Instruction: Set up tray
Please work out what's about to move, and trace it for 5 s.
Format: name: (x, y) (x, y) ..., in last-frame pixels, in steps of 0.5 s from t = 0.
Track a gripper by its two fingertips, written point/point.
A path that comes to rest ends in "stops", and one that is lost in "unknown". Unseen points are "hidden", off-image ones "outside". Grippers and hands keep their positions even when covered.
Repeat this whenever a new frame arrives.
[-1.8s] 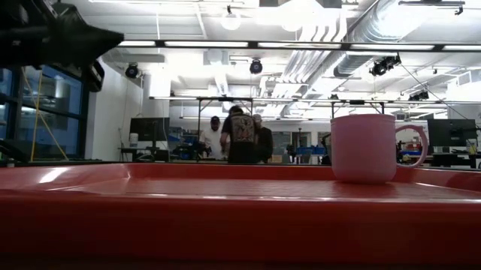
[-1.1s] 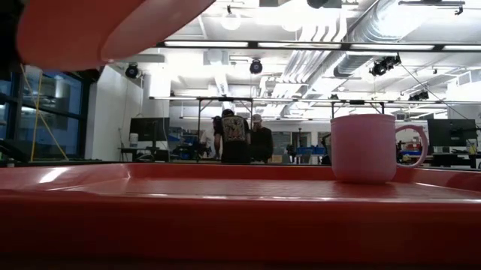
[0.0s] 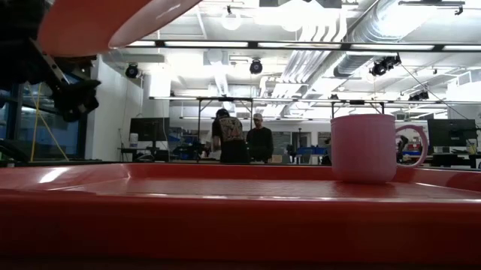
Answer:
red plate: (129, 6) (124, 6) (126, 11) (127, 16) (143, 12) (171, 13) (244, 31) (317, 49) (364, 78) (372, 122) (374, 146)
robot's left gripper: (96, 84)/(64, 28) (117, 75)/(87, 22) (138, 46)/(113, 3) (130, 34)/(128, 31) (128, 31)/(126, 27) (148, 43)/(148, 39) outside (276, 63)/(276, 58) (271, 128)/(273, 123) (292, 135)/(294, 130) (292, 143)/(304, 111)

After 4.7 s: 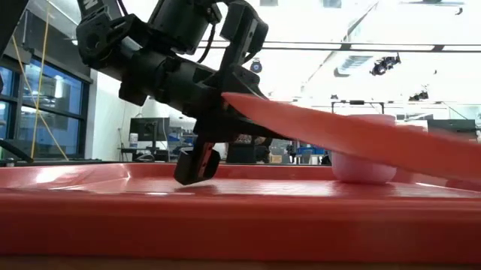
red plate: (376, 140) (376, 141) (372, 146) (378, 160) (384, 174) (387, 182) stops
robot's left gripper: (293, 139)/(299, 126) (292, 141)/(305, 105) (278, 163)/(294, 123) (275, 171)/(301, 115) (277, 151)/(304, 101) (217, 175)/(233, 147) (219, 83)/(224, 59) (170, 24)/(169, 7) outside outside outside
robot's right gripper: outside outside outside outside outside outside outside outside outside (332, 34)/(341, 38) (338, 78)/(345, 79)

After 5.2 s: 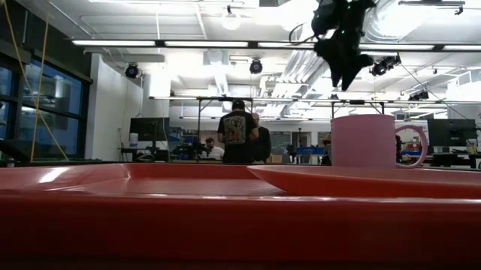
gray bowl: hidden hidden hidden hidden hidden hidden hidden (346, 122) (330, 73) (313, 35) (312, 10)
robot's right gripper: (334, 89)/(341, 91) (328, 105)/(341, 109) (329, 140)/(343, 143) (332, 153)/(347, 155) (336, 159)/(348, 161) (339, 160)/(345, 161) (339, 154)/(339, 154) (328, 117)/(328, 117) (310, 62)/(310, 62) (294, 15)/(294, 15) outside

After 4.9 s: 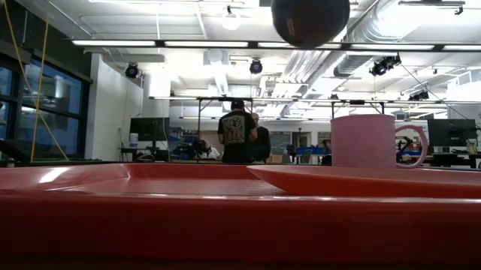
red plate: (387, 182) (387, 182) (387, 182) (387, 182) (387, 182) (389, 183) (390, 184) (384, 183) (376, 182) stops
gray bowl: (310, 13) (323, 0) (376, 5) (408, 29) (416, 66) (416, 93) (416, 121) (411, 131) (404, 129) stops
robot's right gripper: outside outside outside outside (372, 32)/(372, 32) (361, 84)/(361, 84) (327, 114)/(327, 114) (343, 152)/(343, 152) (314, 118)/(323, 119) (300, 102)/(336, 110) outside/(280, 17)

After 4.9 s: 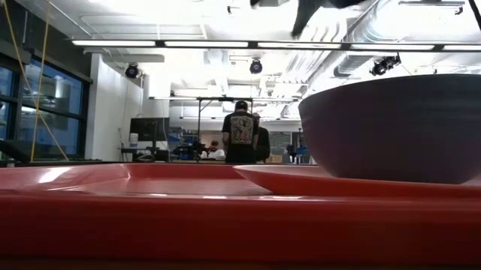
robot's right gripper: (259, 11)/(294, 35) outside outside outside outside outside outside outside outside outside outside

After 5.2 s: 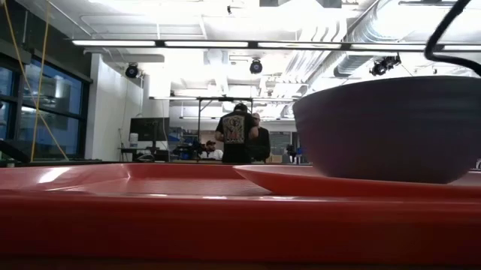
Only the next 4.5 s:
red plate: (374, 182) (352, 180) (294, 178) (283, 177) stops
gray bowl: (392, 130) (346, 132) (298, 133) (289, 133) stops
red tray: (286, 204) (271, 201) (236, 197) (229, 197) stops
robot's right gripper: outside outside outside outside outside outside (437, 28)/(437, 28) outside outside outside

